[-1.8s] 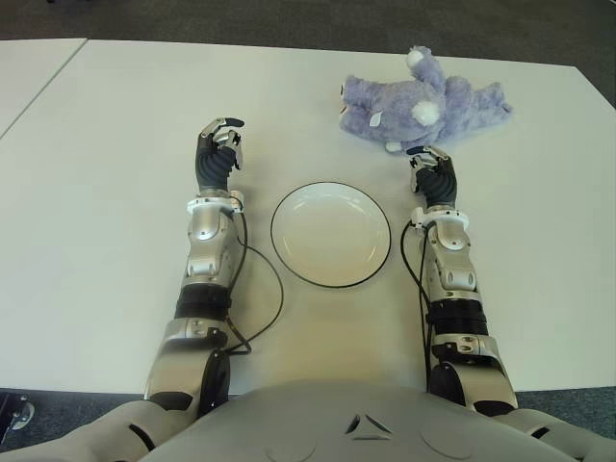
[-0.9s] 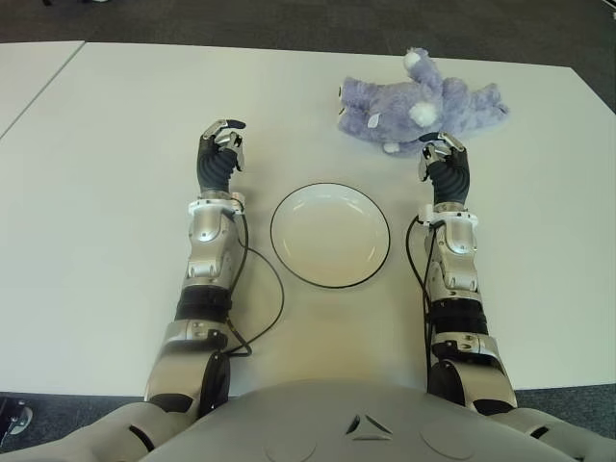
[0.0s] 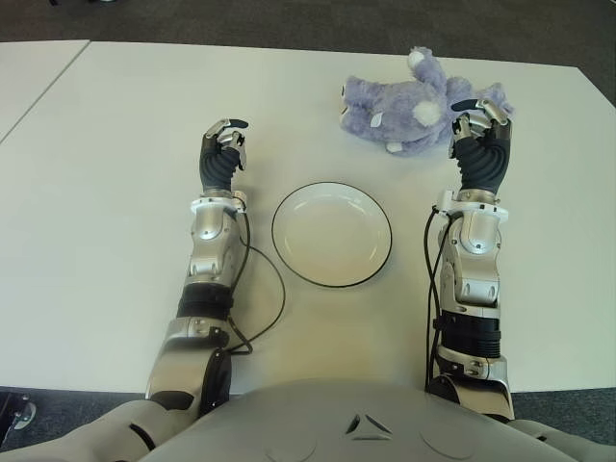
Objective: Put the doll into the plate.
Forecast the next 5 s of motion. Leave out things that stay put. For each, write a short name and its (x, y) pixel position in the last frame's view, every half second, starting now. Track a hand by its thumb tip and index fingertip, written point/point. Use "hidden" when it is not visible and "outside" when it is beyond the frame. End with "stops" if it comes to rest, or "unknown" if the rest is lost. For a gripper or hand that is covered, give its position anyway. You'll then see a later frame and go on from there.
right robot hand: (463, 119)/(451, 107) (460, 96)/(451, 84) (446, 95)/(447, 71) (429, 103)/(439, 67) (410, 141)/(417, 89) (407, 143)/(412, 94) (409, 139)/(408, 100) (414, 130)/(411, 97) (418, 119)/(416, 87) (424, 103)/(424, 71) (429, 91)/(431, 59)

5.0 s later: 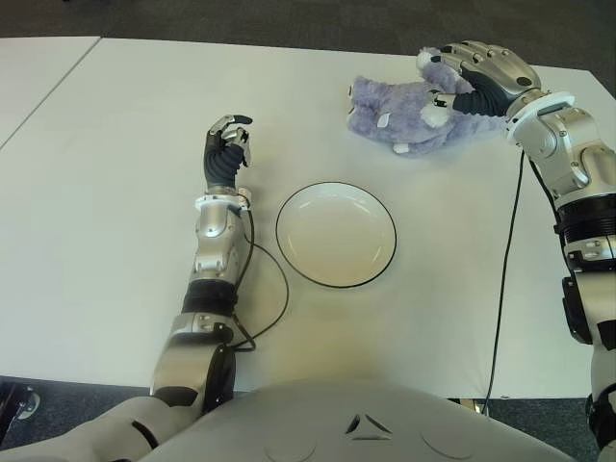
right robot hand: (429, 91)/(431, 59) (429, 103)/(431, 74) (426, 112)/(430, 85) (419, 115)/(427, 87) (414, 116)/(424, 88) (412, 118)/(422, 88) (405, 123)/(418, 92) (398, 129)/(413, 96) (397, 131)/(413, 98) stops

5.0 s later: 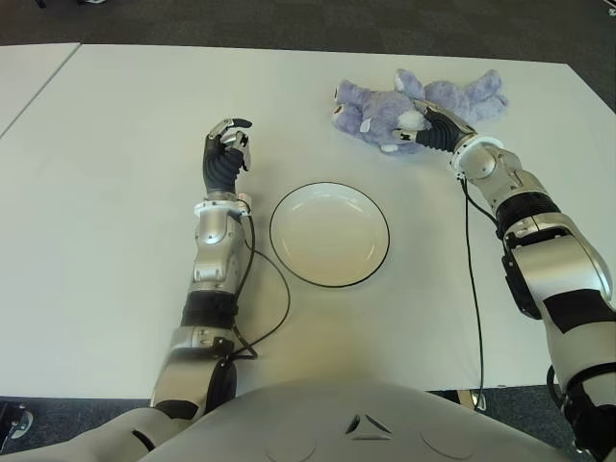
purple plush rabbit doll: (417, 112) (421, 113) (426, 114) (430, 115) (432, 117) (434, 118) (434, 117) (432, 112) (425, 95) (416, 75) (401, 75)
right robot hand: (394, 134)/(414, 102) (404, 134)/(421, 103) (415, 135)/(429, 105) (425, 135)/(437, 106) (431, 132)/(445, 104) (438, 130)/(454, 103) (444, 123)/(462, 97) (449, 112)/(469, 85) (450, 97)/(475, 68) (451, 77)/(478, 45) (441, 75)/(467, 37)

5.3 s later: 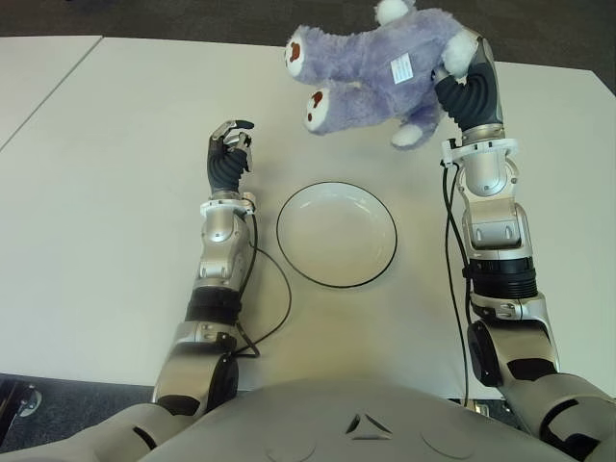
purple plush rabbit doll: (393, 75) (368, 96) (346, 118) (333, 144) (329, 164) (325, 176) (322, 189) (321, 193) (321, 195) stops
right robot hand: (434, 73)/(460, 33) (412, 89)/(425, 43) (391, 107)/(393, 56) (378, 129)/(375, 75) (370, 148)/(364, 95) (364, 159)/(358, 108) (357, 170)/(351, 120) (352, 180)/(344, 134) (353, 183)/(343, 137) (354, 184)/(343, 140) (355, 186)/(343, 142)

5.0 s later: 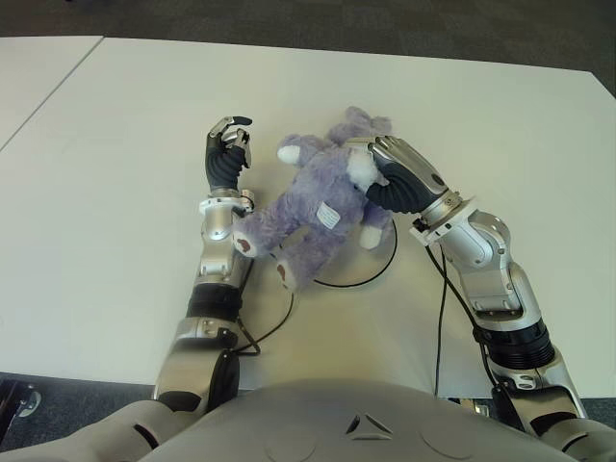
purple plush rabbit doll: (325, 198) (326, 202) (327, 205) (334, 208) (342, 206) (364, 208) (377, 211) (378, 215) (380, 221) stops
white plate with dark rim: (334, 235) (333, 236) (332, 238) (336, 242) (336, 242) (332, 246) stops
right robot hand: (355, 186)/(343, 142) (356, 194)/(345, 151) (356, 202)/(346, 160) (368, 201)/(355, 159) (384, 187)/(369, 148) (402, 169)/(366, 139) (414, 158)/(365, 132) (411, 160)/(363, 133) (398, 166)/(356, 134) (383, 175)/(347, 135) (384, 169)/(348, 130)

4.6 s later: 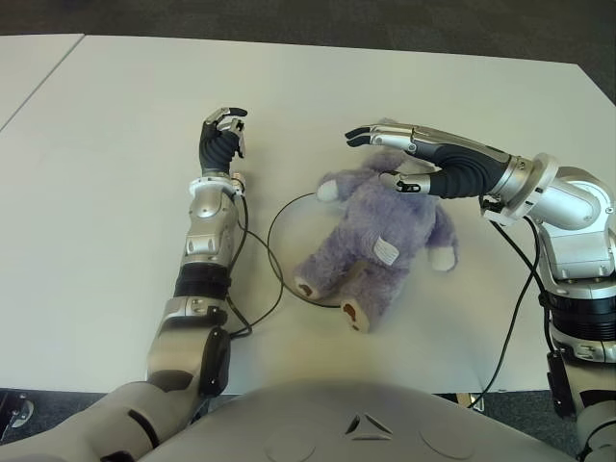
right robot hand: (380, 177)/(346, 136) (385, 167)/(349, 128) (390, 163)/(353, 124) (395, 165)/(358, 124) (398, 178)/(361, 141) (401, 192)/(364, 158) (404, 206)/(368, 175) (408, 220)/(368, 192) (401, 225)/(366, 197) (387, 223)/(362, 194) (372, 221)/(357, 191)

